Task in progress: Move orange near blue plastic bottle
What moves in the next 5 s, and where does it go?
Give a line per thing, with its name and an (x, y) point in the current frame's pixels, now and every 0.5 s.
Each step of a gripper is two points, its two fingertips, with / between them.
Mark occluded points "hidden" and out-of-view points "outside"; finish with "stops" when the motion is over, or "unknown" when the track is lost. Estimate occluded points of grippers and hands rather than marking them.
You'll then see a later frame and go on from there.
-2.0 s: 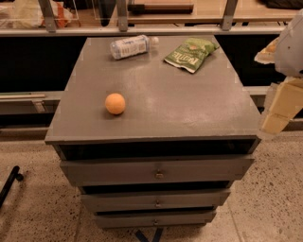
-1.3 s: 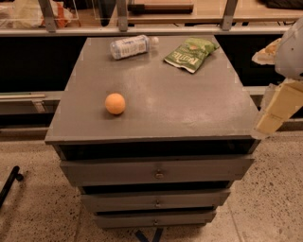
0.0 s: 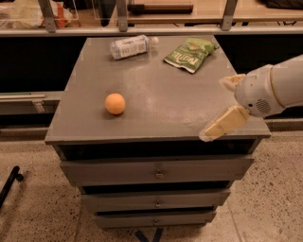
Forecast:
orange: (115, 104) (115, 104) (115, 104) (115, 104) (115, 104) (115, 104) (115, 104) (115, 104) (115, 104) (118, 101) (121, 96)
robot gripper with yellow fingers: (203, 137)/(221, 81) (192, 144)/(209, 91) (189, 146)/(205, 94) (177, 142)/(195, 93) (154, 132)/(176, 87) (134, 121)/(159, 73) (114, 119)/(141, 70) (104, 118)/(131, 74) (101, 114)/(125, 79) (108, 106)/(120, 86) (112, 100)/(119, 84)

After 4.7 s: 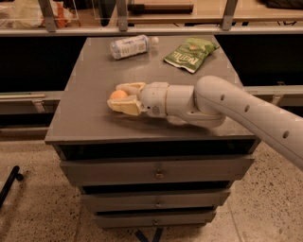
orange: (119, 100) (122, 95) (129, 82) (138, 67) (147, 63) (151, 60) (151, 53) (149, 47) (147, 46) (144, 47) (142, 48)
robot gripper with yellow fingers: (110, 104)/(118, 88) (113, 98)/(119, 83) (119, 85)/(127, 71) (127, 69)/(138, 57) (136, 63)/(148, 53) (141, 60)/(153, 50) (142, 53)/(153, 45) (140, 47)/(151, 39) (139, 46)/(149, 38) (136, 47)/(146, 39) (133, 48)/(144, 40)

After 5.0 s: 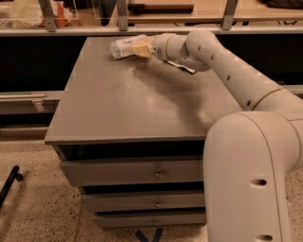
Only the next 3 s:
robot gripper with yellow fingers: (133, 48)/(144, 40) (133, 48)/(144, 41) (133, 49)/(144, 41) (128, 57)/(151, 39) (130, 61)/(160, 40) (139, 64)/(171, 42) (153, 68)/(185, 45)

